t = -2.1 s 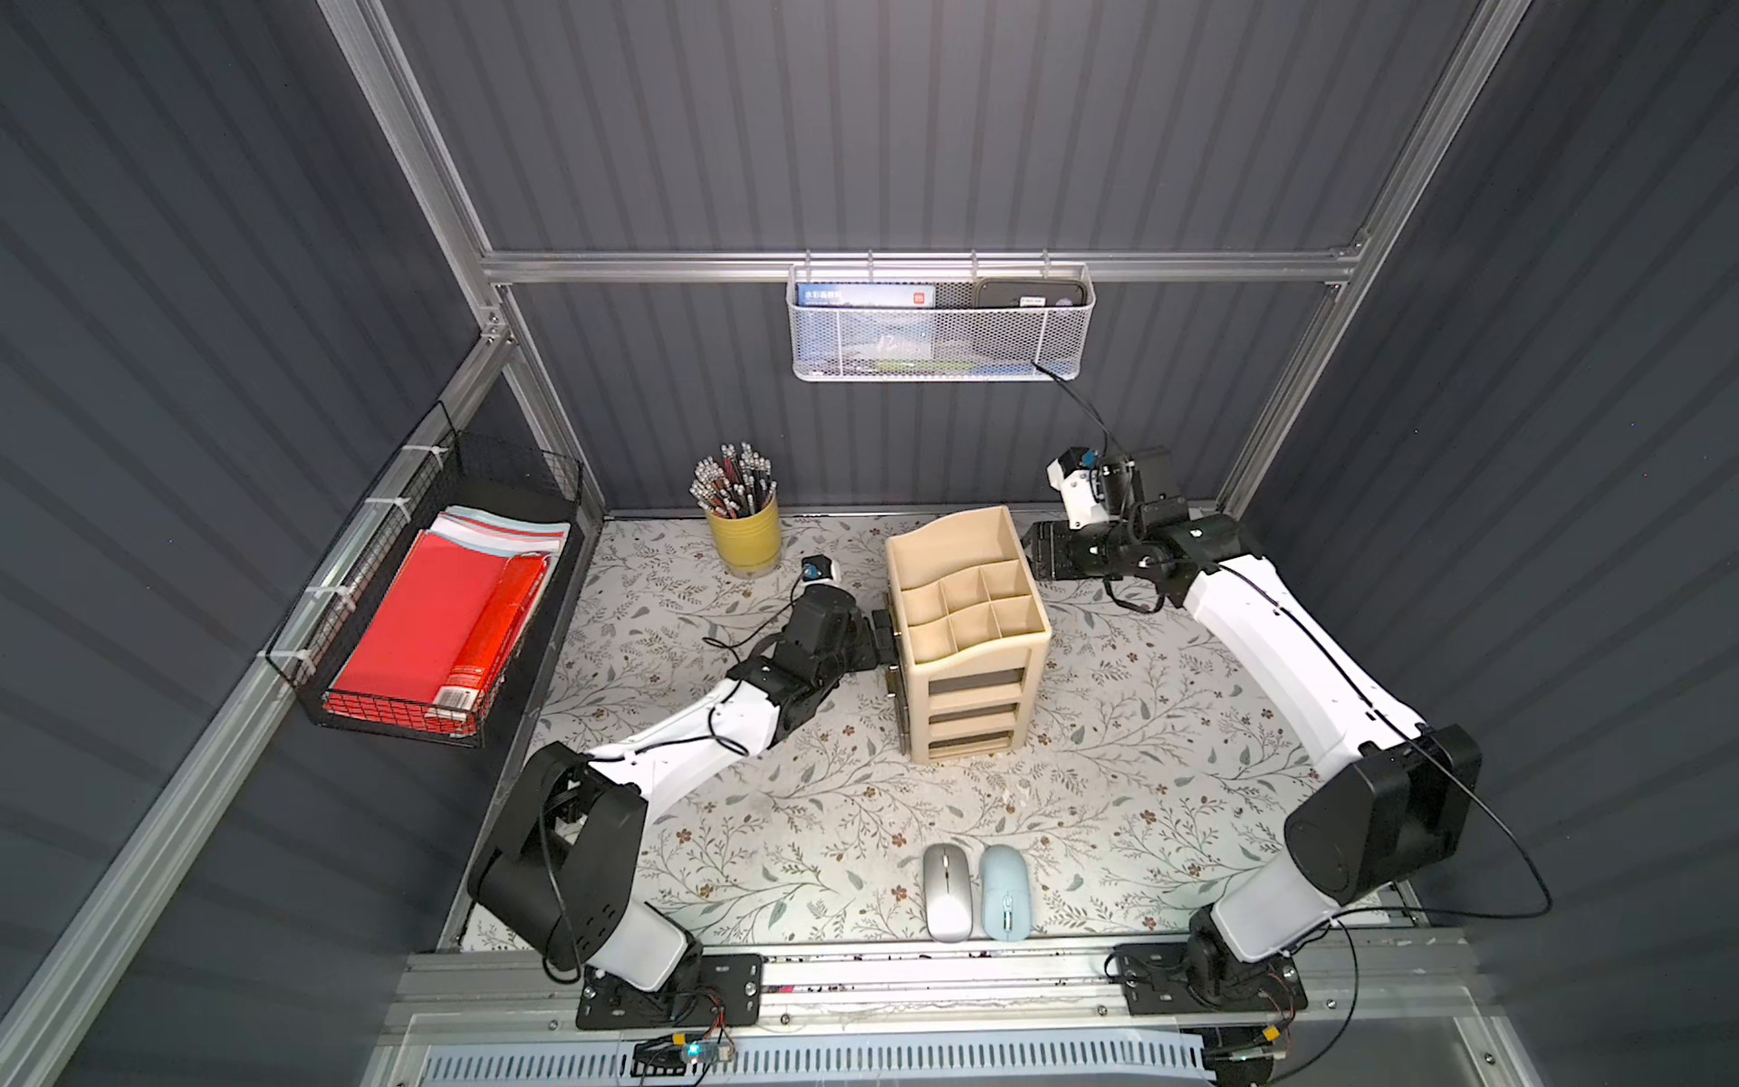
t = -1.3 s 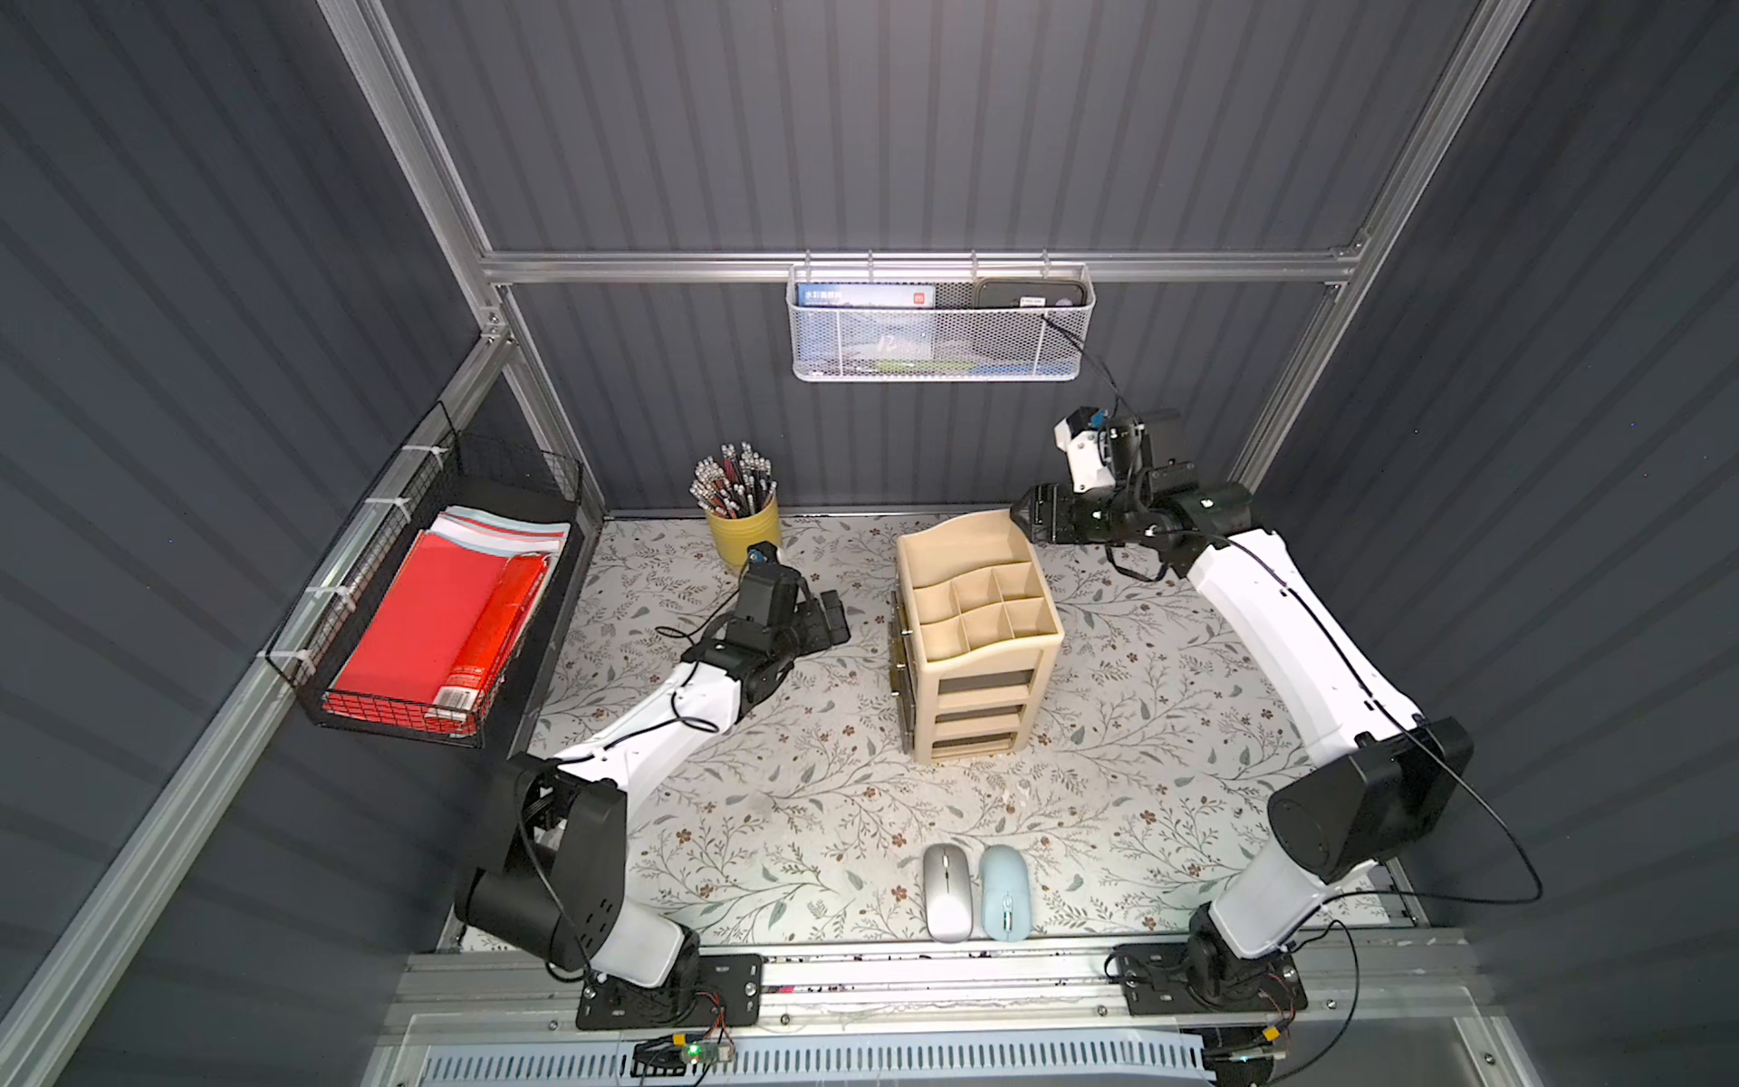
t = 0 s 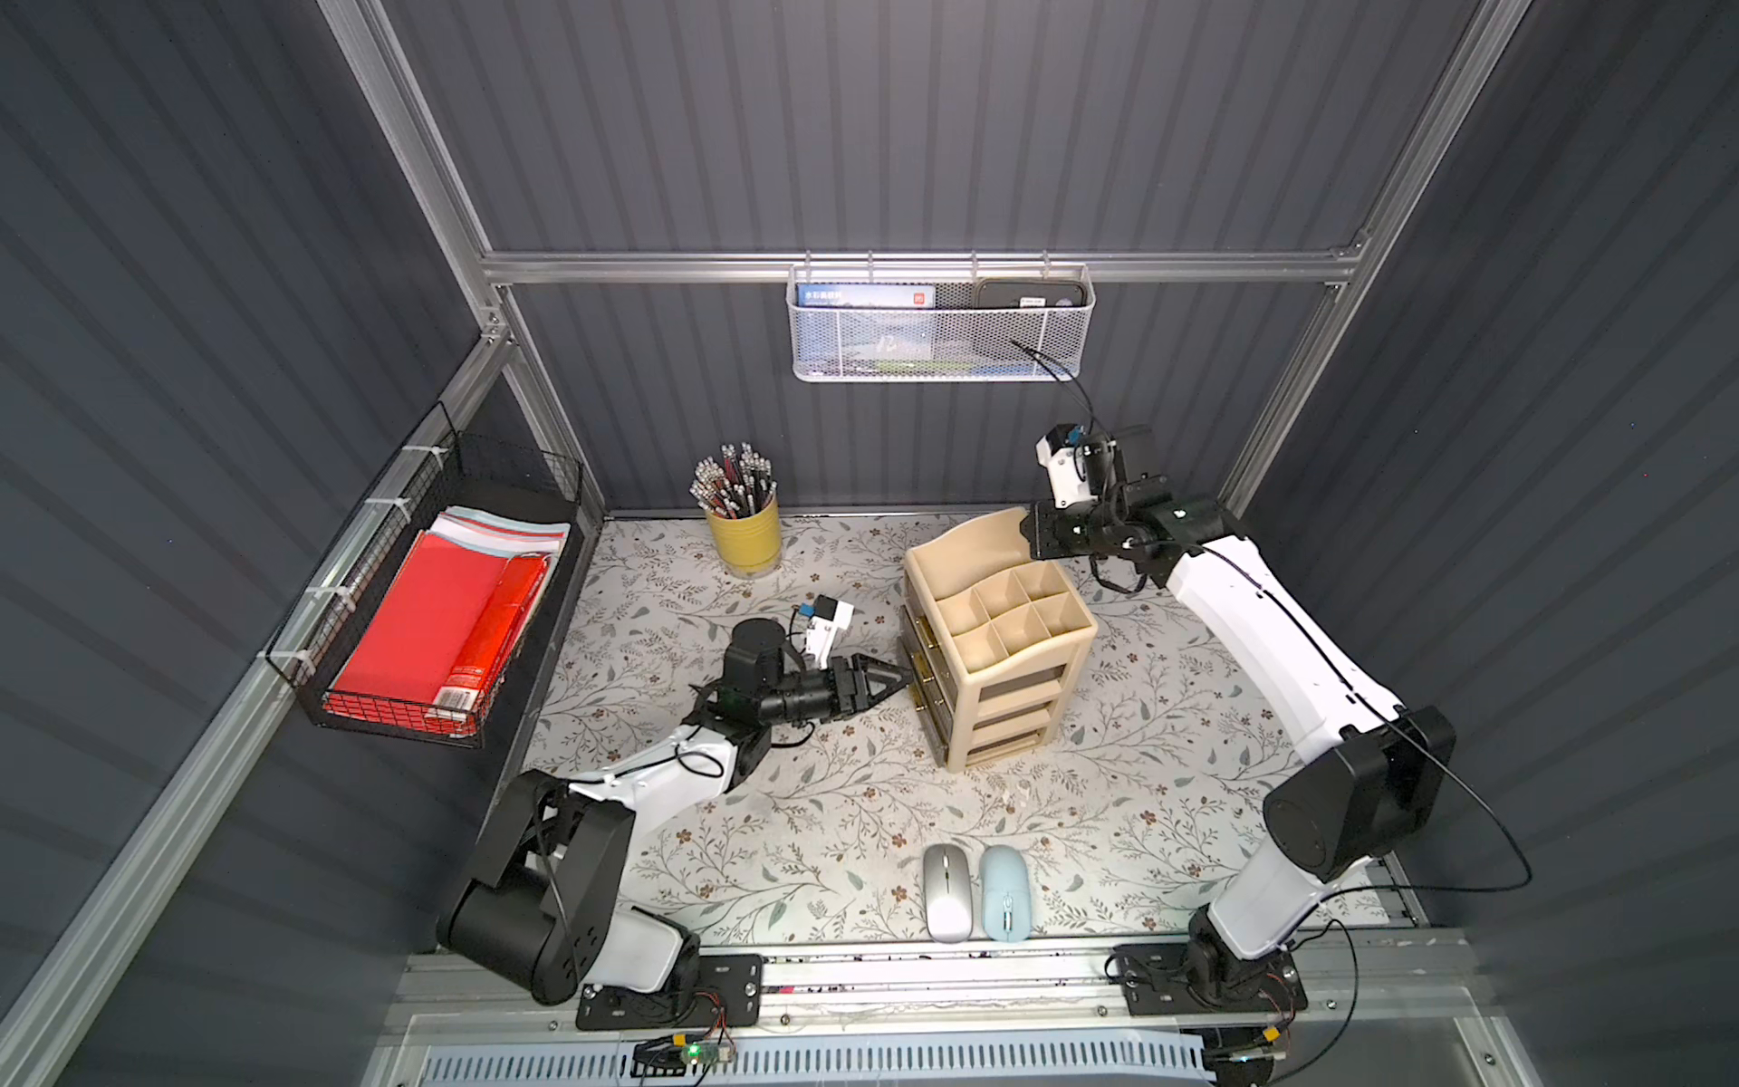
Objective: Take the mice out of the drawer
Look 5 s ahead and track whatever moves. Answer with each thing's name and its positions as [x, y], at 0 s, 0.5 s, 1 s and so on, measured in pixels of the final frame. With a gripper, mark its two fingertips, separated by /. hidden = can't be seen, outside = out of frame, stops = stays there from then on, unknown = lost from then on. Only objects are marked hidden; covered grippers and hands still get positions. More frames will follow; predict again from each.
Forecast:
beige desk organizer: [997, 639] [997, 639] [997, 639] [999, 639] [1009, 639] [1030, 634] [1060, 628] stops
black mouse: hidden hidden hidden hidden hidden hidden [949, 644] [950, 644] [949, 644] [924, 640] [914, 646]
left gripper: [905, 671]/[902, 682] [908, 670]/[905, 681] [912, 666]/[909, 677] [921, 655]/[918, 668] [929, 655]/[926, 666] [898, 659]/[896, 670] [857, 652]/[853, 665] [878, 619]/[874, 641] [928, 590]/[925, 628] [922, 601]/[914, 635] [914, 611]/[904, 647]
right gripper: [1027, 511]/[1035, 554] [1027, 511]/[1035, 554] [1028, 511]/[1036, 555] [1032, 513]/[1040, 557] [1042, 512]/[1048, 558] [1067, 511]/[1071, 557] [1099, 508]/[1102, 552] [1100, 508]/[1103, 552] [1098, 508]/[1101, 554] stops

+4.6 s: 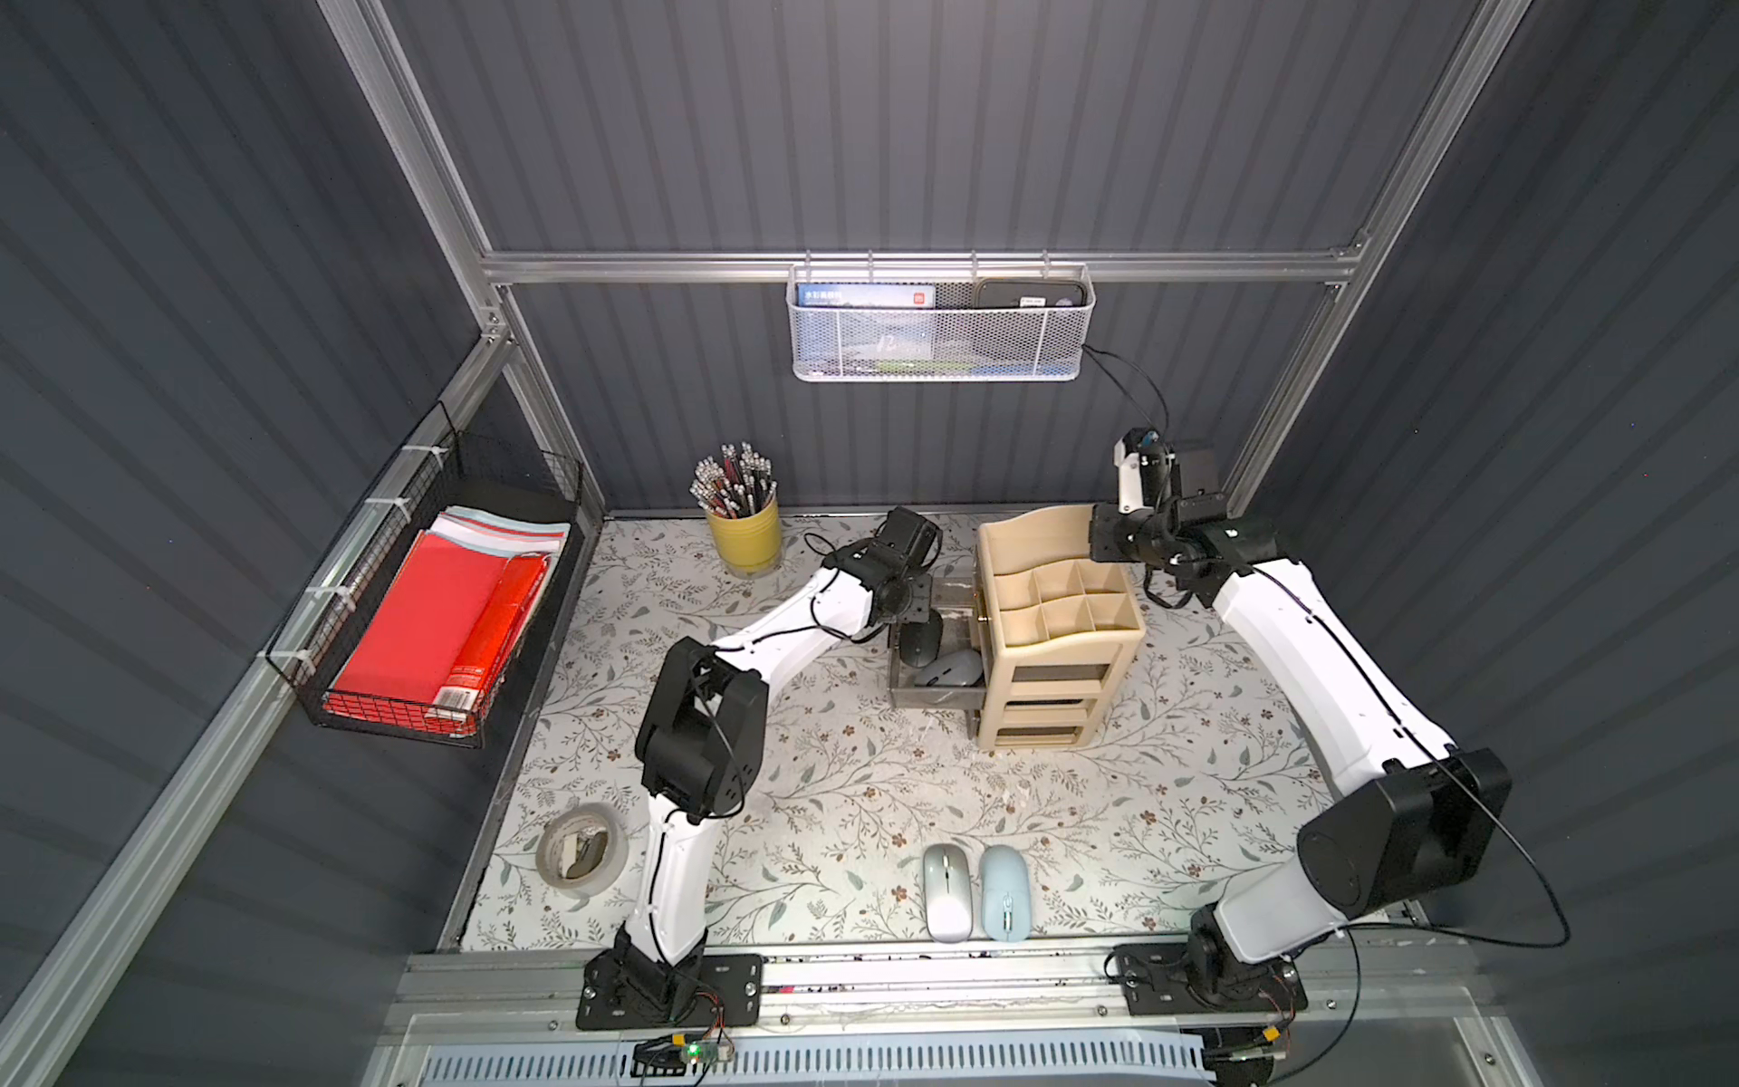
beige desk organizer: [1057, 628] [1050, 630] [1051, 630] [1049, 617] [1092, 582] [1121, 587] [1136, 588] stops
translucent drawer: [943, 647] [938, 654] [935, 651] [932, 641] [1003, 630] [1016, 623] stops
black mouse: [921, 639] [912, 648] [910, 643] [906, 633] [983, 622] [991, 613] stops
grey mouse: [951, 669] [946, 678] [943, 673] [941, 665] [1016, 655] [1022, 647] stops
left gripper: [921, 603]/[913, 636] [912, 612]/[902, 649] [904, 608]/[893, 646] [880, 573]/[878, 607] [845, 565]/[845, 598] [851, 565]/[851, 606] [856, 572]/[856, 615] [857, 581]/[857, 624] stops
right gripper: [1092, 511]/[1095, 557] [1083, 513]/[1088, 559] [1086, 514]/[1089, 560] [1078, 507]/[1085, 553] [1081, 476]/[1098, 519] [1120, 454]/[1129, 494] [1038, 488]/[1052, 526] [979, 547]/[995, 582] [982, 569]/[996, 602] stops

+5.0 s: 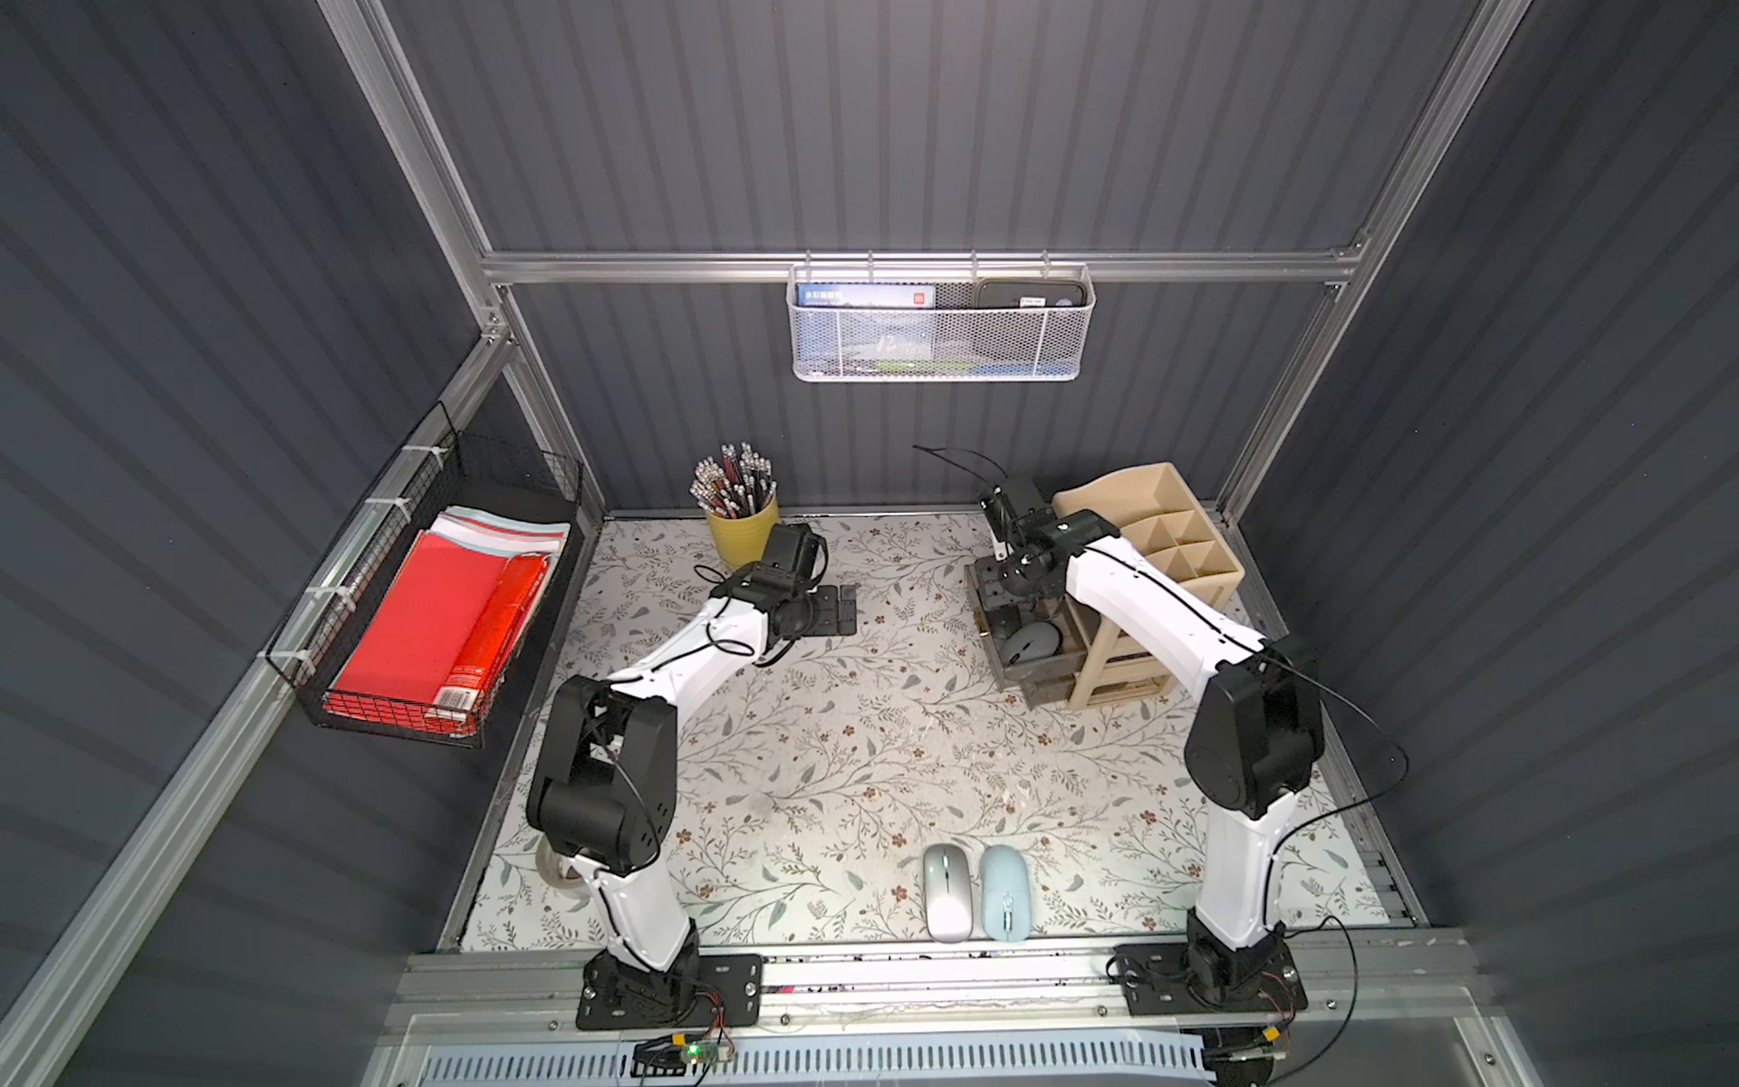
beige desk organizer: [1141, 587] [1137, 584] [1132, 580] [1127, 576] [1125, 574] [1133, 581] [1173, 590] [1212, 600] [1233, 602] [1196, 592] [1122, 585]
translucent drawer: [1027, 620] [1023, 624] [1022, 628] [1033, 629] [1037, 635] [1052, 643] [1079, 637] [1106, 630] [1117, 628] [1078, 618] [1011, 608]
black mouse: [1003, 611] [1000, 614] [999, 617] [1009, 620] [1014, 625] [1033, 634] [1063, 627] [1094, 620] [1106, 617] [1067, 607] [999, 597]
grey mouse: [1030, 644] [1027, 647] [1028, 650] [1041, 653] [1047, 657] [1064, 662] [1087, 657] [1110, 652] [1120, 649] [1080, 640] [1010, 629]
left gripper: [853, 590]/[853, 633] [853, 590]/[853, 633] [853, 590]/[853, 633] [853, 590]/[853, 633] [856, 591]/[856, 634] [874, 597]/[874, 641] [911, 609]/[908, 652] [947, 620]/[943, 664] [959, 628]/[953, 670] [958, 629]/[954, 671] [935, 637]/[933, 679]
right gripper: [978, 573]/[992, 606] [974, 581]/[987, 620] [972, 588]/[986, 631] [978, 594]/[997, 634] [979, 598]/[999, 638] [1008, 588]/[1030, 623] [1091, 536]/[1099, 572] [1173, 485]/[1168, 521] [1270, 489]/[1253, 528] [1272, 501]/[1255, 538] [1184, 500]/[1177, 537]

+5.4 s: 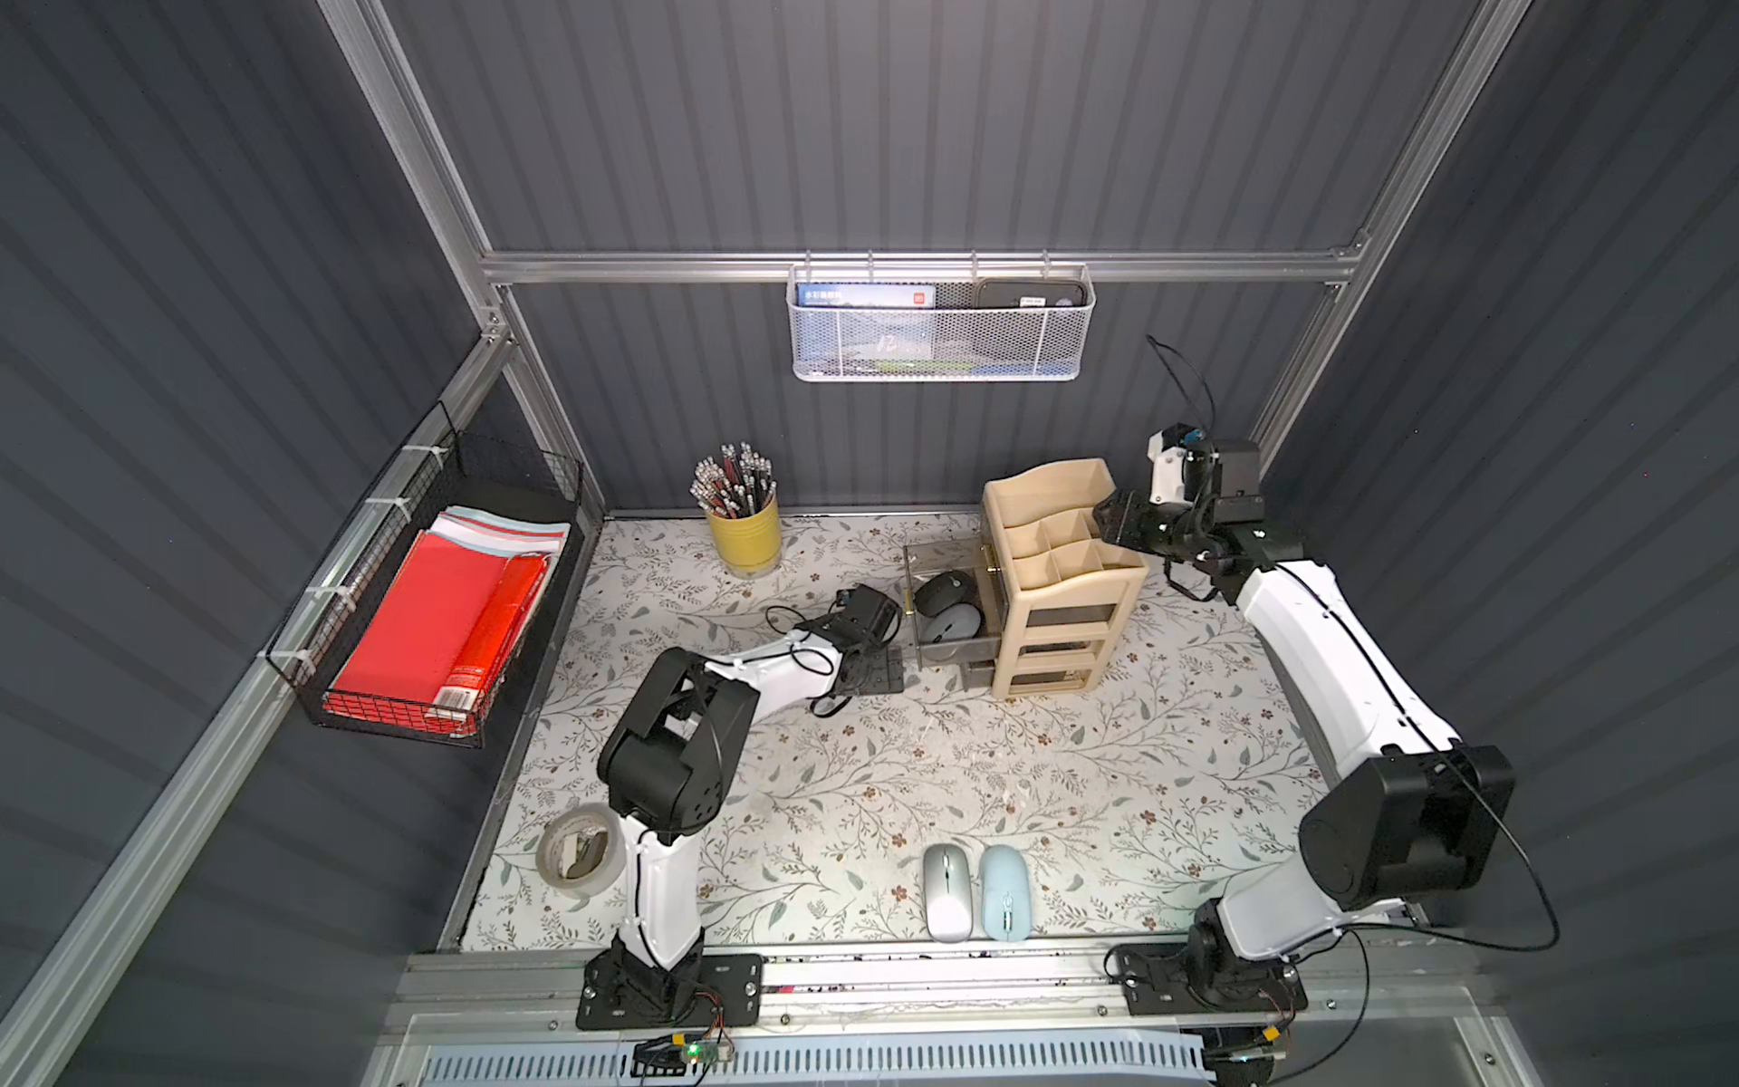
translucent drawer: [956, 603] [956, 603] [957, 603] [958, 613] [956, 620] [956, 620] [958, 606] [957, 622] [965, 639] stops
grey mouse: [951, 622] [951, 622] [951, 623] [955, 635] [956, 642] [956, 644] [955, 625] [959, 640] [975, 655] stops
left gripper: [902, 649]/[902, 690] [837, 609]/[845, 647] [853, 592]/[861, 630] [853, 592]/[861, 630] [852, 595]/[860, 634] [851, 601]/[859, 639] [851, 601]/[859, 639] [853, 602]/[861, 640] [856, 581]/[865, 621] [860, 554]/[868, 597] [859, 559]/[867, 602]
right gripper: [1103, 503]/[1106, 543] [973, 438]/[984, 481] [909, 548]/[920, 586] [917, 601]/[936, 646] [914, 609]/[934, 654] [910, 592]/[924, 630] [910, 571]/[918, 612] [913, 588]/[925, 626] [919, 585]/[931, 624] [914, 573]/[924, 613] [917, 598]/[931, 636]

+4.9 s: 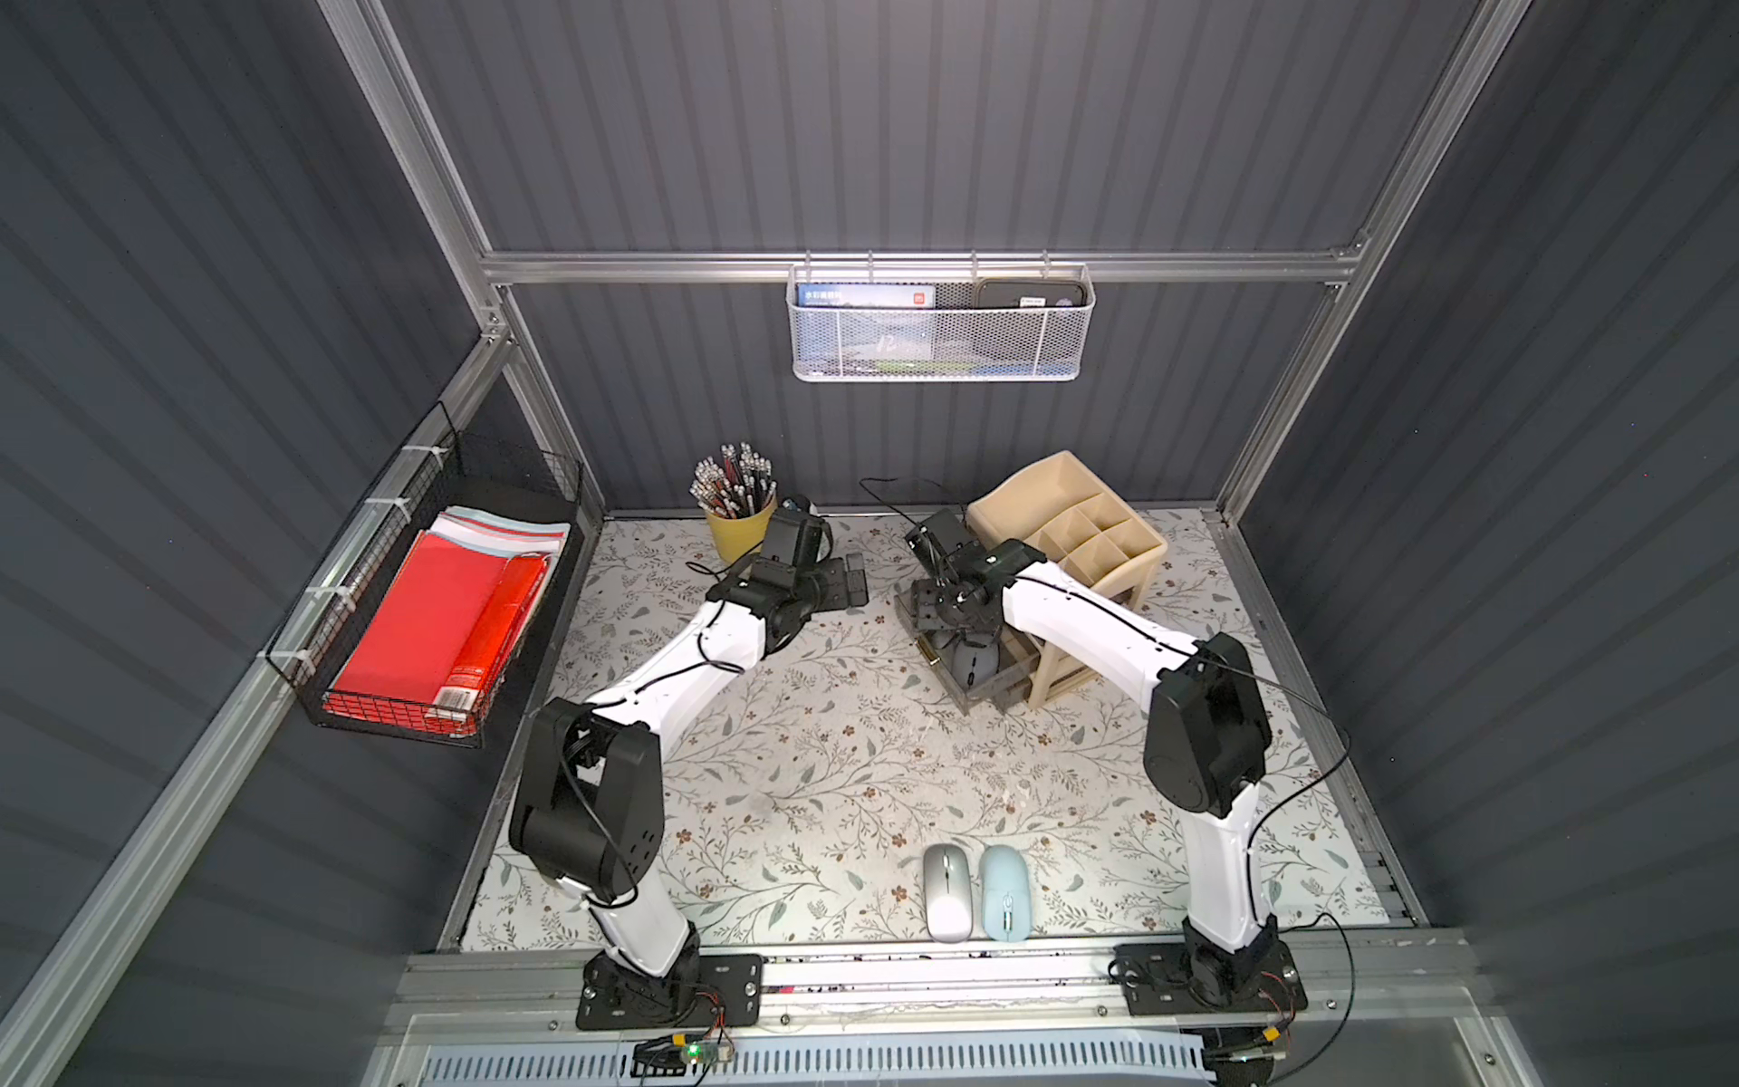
beige desk organizer: [1068, 579] [1074, 592] [1081, 605] stops
black mouse: [943, 622] [946, 619] [950, 616] [951, 590] hidden hidden hidden hidden hidden [878, 883] [878, 883]
left gripper: [859, 557]/[867, 601] [861, 565]/[868, 605] [863, 573]/[869, 609] [867, 580]/[870, 615] [863, 605]/[867, 638] [802, 581]/[812, 616] [802, 579]/[812, 611] [802, 579]/[813, 611] [804, 579]/[814, 610] [806, 579]/[815, 609] [831, 574]/[836, 607]
right gripper: [916, 598]/[929, 636] [920, 599]/[936, 636] [924, 600]/[942, 636] [927, 582]/[938, 619] [885, 672]/[895, 720] [814, 793]/[803, 840] [773, 837]/[763, 888] [793, 862]/[790, 913] [843, 898]/[851, 950] [892, 934]/[912, 986] [955, 862]/[974, 914]

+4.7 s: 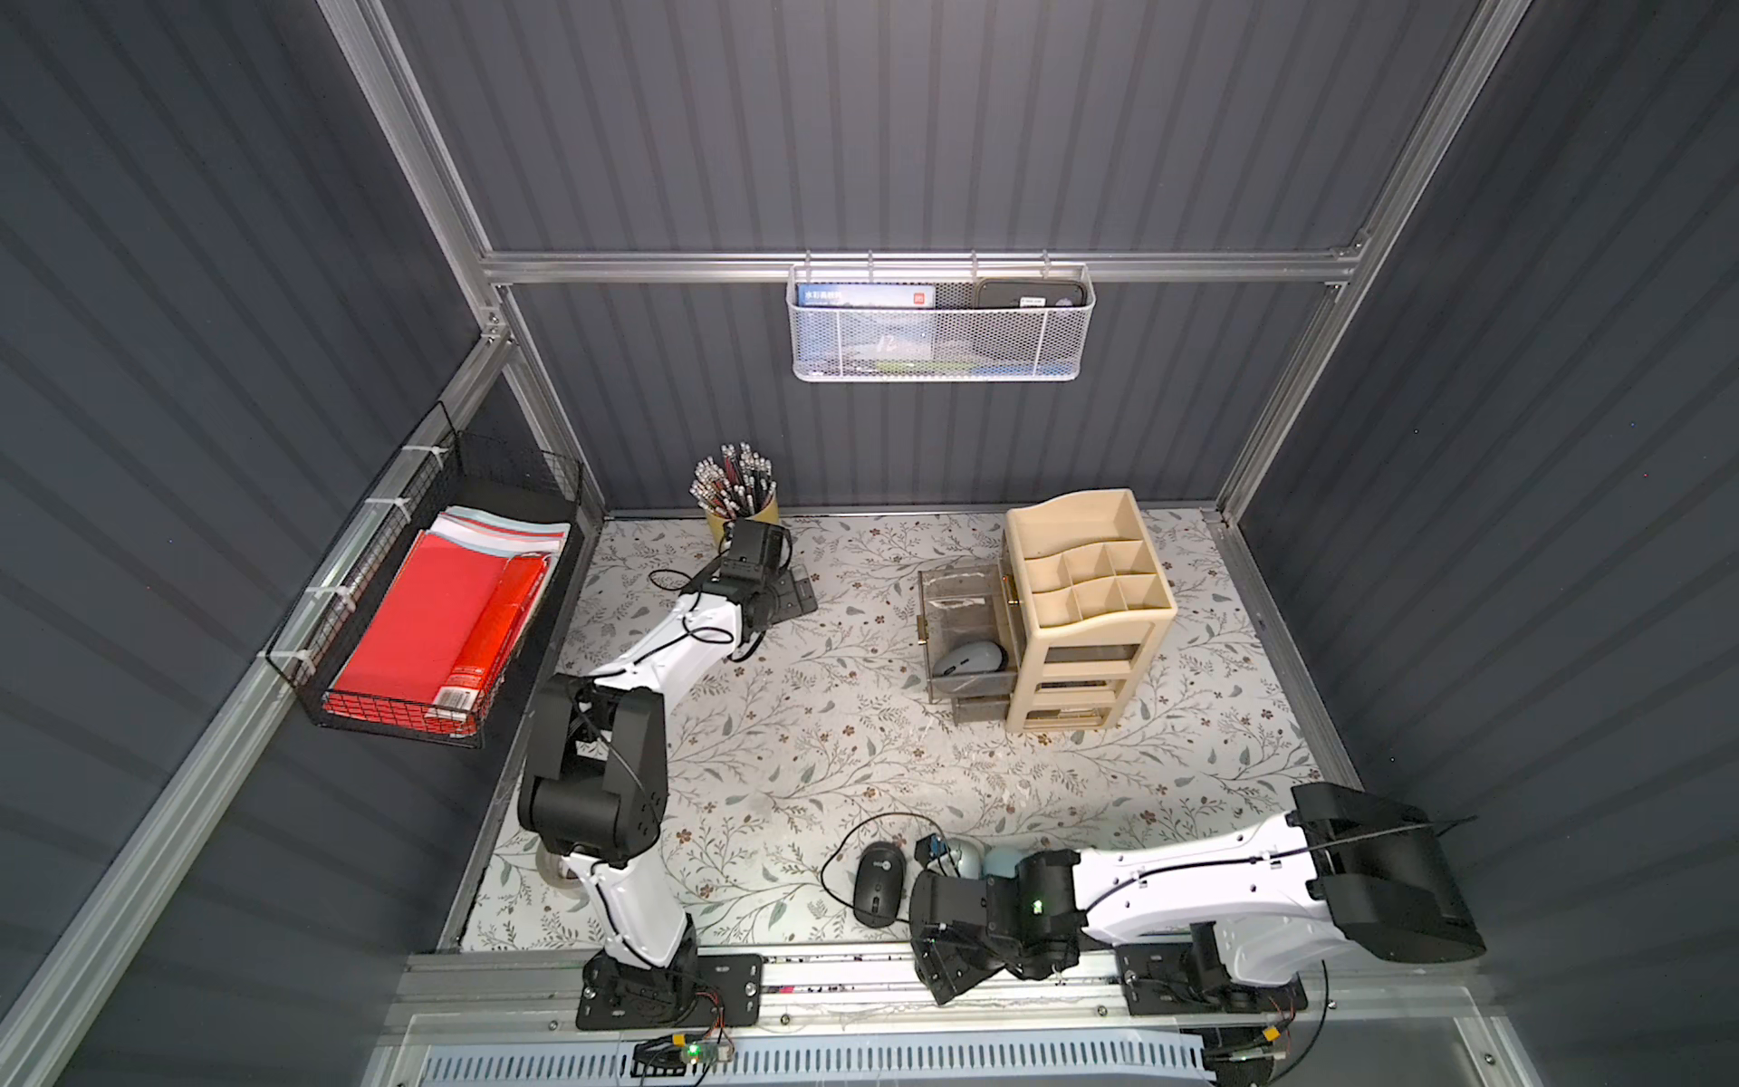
left gripper: [807, 579]/[815, 609] [852, 569]/[854, 606] [896, 559]/[892, 604] [901, 546]/[897, 587] [894, 537]/[892, 573] [884, 545]/[882, 583] [873, 552]/[873, 594] [907, 574]/[897, 614] [977, 618]/[950, 651] [997, 649]/[967, 681] [1005, 656]/[975, 688]
right gripper: [916, 951]/[940, 1003] [990, 783]/[1004, 836] [1064, 615]/[1069, 669] [1038, 539]/[1049, 588] [993, 504]/[1012, 548] [970, 539]/[989, 582] [948, 574]/[967, 616] [999, 553]/[1012, 596] [1086, 497]/[1092, 543] [1072, 505]/[1078, 552] [1069, 500]/[1076, 549]

